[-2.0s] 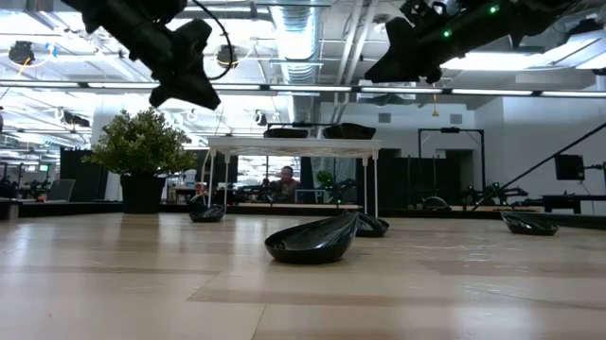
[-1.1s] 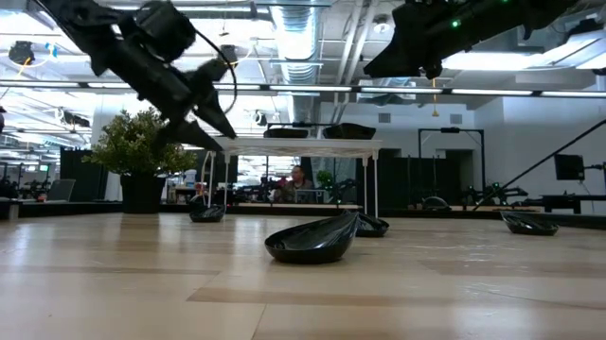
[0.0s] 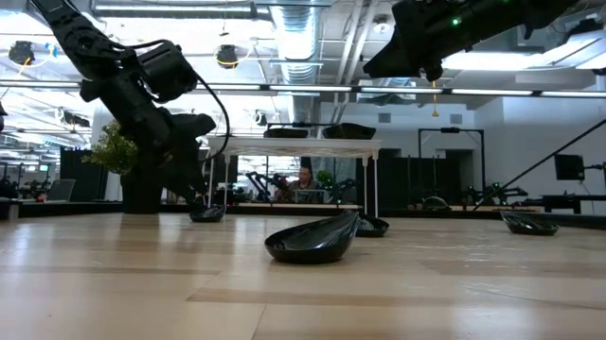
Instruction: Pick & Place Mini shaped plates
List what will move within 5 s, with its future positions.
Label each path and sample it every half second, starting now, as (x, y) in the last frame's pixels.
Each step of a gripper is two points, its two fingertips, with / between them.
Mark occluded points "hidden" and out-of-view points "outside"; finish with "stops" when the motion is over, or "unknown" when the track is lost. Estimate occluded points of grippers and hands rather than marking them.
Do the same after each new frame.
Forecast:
black mini plate: (207, 213) (207, 213) (208, 213) (210, 212) (219, 175) (225, 112) (223, 89) (226, 97) (230, 104) (231, 112) (229, 120)
robot's left gripper: (193, 210)/(203, 205) (193, 226)/(203, 221) (193, 230)/(202, 226) (200, 228)/(200, 228) (212, 199)/(212, 199) (221, 125)/(221, 124) (215, 106)/(215, 106) (228, 80)/(228, 80) (235, 111)/(235, 111) (225, 135)/(225, 135) (220, 135)/(220, 135)
robot's right gripper: (364, 68)/(370, 72) (364, 68)/(370, 72) (364, 68)/(370, 72) (364, 68)/(369, 72) (364, 67)/(369, 72) (363, 56)/(368, 63) (360, 17)/(364, 32) (359, 28)/(363, 36) (361, 55)/(366, 59) (363, 64)/(367, 64) (363, 65)/(368, 66)

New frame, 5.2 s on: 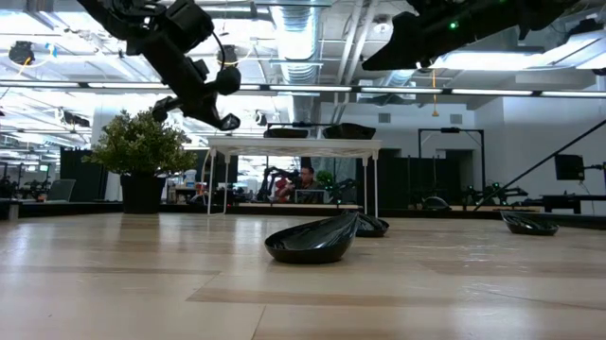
black mini plate: (228, 123) (227, 128) (226, 133) stops
robot's left gripper: (218, 136)/(218, 136) (216, 137)/(216, 137) (216, 137)/(217, 137) (216, 138)/(222, 136) (253, 108)/(259, 102) (241, 37)/(245, 26) outside outside outside outside outside
robot's right gripper: (363, 65)/(368, 66) (363, 66)/(368, 66) (363, 66)/(368, 66) (363, 66)/(368, 66) (361, 56)/(366, 57) (357, 30)/(361, 34) (370, 17)/(377, 22) (384, 9)/(389, 24) (387, 108)/(396, 116) (481, 130)/(489, 133) (519, 188)/(535, 191)

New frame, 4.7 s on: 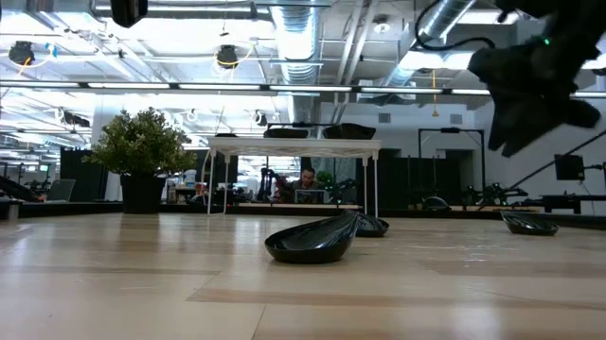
black mini plate: (529, 224) (529, 224) (519, 222) (526, 222) (498, 213) (423, 145) (370, 110) (317, 75) (292, 51) (292, 48) (291, 45)
robot's left gripper: outside outside (218, 0)/outside (218, 0)/outside (218, 0)/outside (220, 4)/outside (230, 21)/outside (258, 25)/outside (259, 27)/outside (247, 31)/(255, 2) (246, 42)/(255, 14)
robot's right gripper: (492, 148)/(504, 154) (516, 198)/(530, 199) (524, 231)/(536, 228) (521, 232)/(525, 232) (495, 214)/(495, 214) (421, 146)/(421, 146) (359, 77)/(359, 77) (310, 65)/(310, 65) (295, 48)/(295, 48) (293, 46)/(293, 46) (291, 41)/(291, 41)

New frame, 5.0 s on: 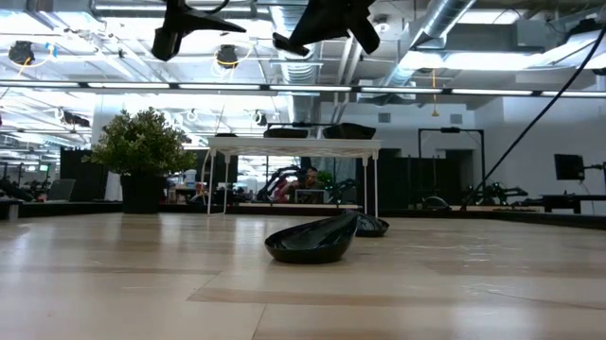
black mini plate: (291, 45) (288, 41) (288, 45) (284, 39) (282, 35) (281, 36) (281, 32) (276, 22) (265, 7) (237, 32) (229, 87)
robot's left gripper: (246, 42)/(255, 14) (259, 60)/(270, 32) (264, 58)/(274, 31) (266, 59)/(276, 33) (266, 58)/(275, 37) (269, 50)/(272, 43) (270, 47)/(273, 40) (271, 45)/(272, 42) (263, 31)/(263, 30) (229, 41)/(230, 40) (215, 110)/(215, 109)
robot's right gripper: (291, 41)/(291, 41) (289, 37)/(289, 37) (289, 41)/(289, 41) (285, 35)/(285, 35) (282, 28)/(282, 28) (283, 32)/(283, 32) (281, 29)/(283, 31) (277, 11)/(286, 22) outside/(300, 7) (319, 21)/(327, 26) (323, 75)/(329, 76)

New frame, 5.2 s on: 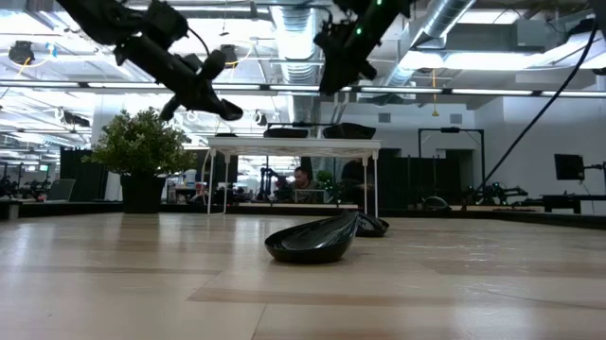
black mini plate: (229, 110) (226, 113) (223, 116) (224, 113) (225, 124) (226, 136) stops
robot's left gripper: (223, 123)/(223, 122) (224, 130)/(225, 130) (216, 128)/(217, 127) (218, 124)/(219, 124) (220, 130)/(222, 128) (223, 129)/(227, 127) (244, 95)/(247, 92) (250, 58)/(251, 52) (245, 42)/(247, 35) stops
robot's right gripper: (318, 92)/(324, 94) (311, 101)/(316, 104) (311, 101)/(316, 104) (310, 101)/(316, 104) (310, 101)/(316, 104) (310, 101)/(316, 104) (330, 82)/(337, 87) (366, 84)/(373, 93) (378, 187)/(384, 189) (377, 230)/(382, 231) (373, 229)/(376, 230)

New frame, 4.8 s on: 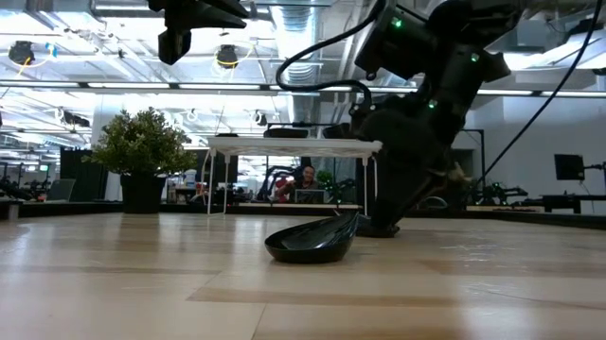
black mini plate: (371, 226) (371, 226) (346, 149) (323, 109) (310, 102) (315, 110) (314, 127) (302, 129) (296, 126) (294, 122) (291, 114)
robot's left gripper: (245, 38)/(247, 31) (245, 38)/(247, 31) (244, 43)/(246, 36) (261, 78)/(268, 64) (268, 92)/(276, 79) (271, 112)/(280, 100) (269, 117)/(278, 105) (268, 121)/(276, 110) (270, 120)/(276, 111) (268, 122)/(274, 114) (269, 120)/(277, 109)
robot's right gripper: (374, 229)/(380, 231) (373, 229)/(374, 229) (347, 163)/(347, 163) (330, 113)/(330, 113) (317, 108)/(317, 108) (323, 115)/(323, 115) (318, 133)/(318, 133) (310, 132)/(310, 132) (303, 131)/(303, 131) (304, 123)/(304, 123) (300, 112)/(300, 112)

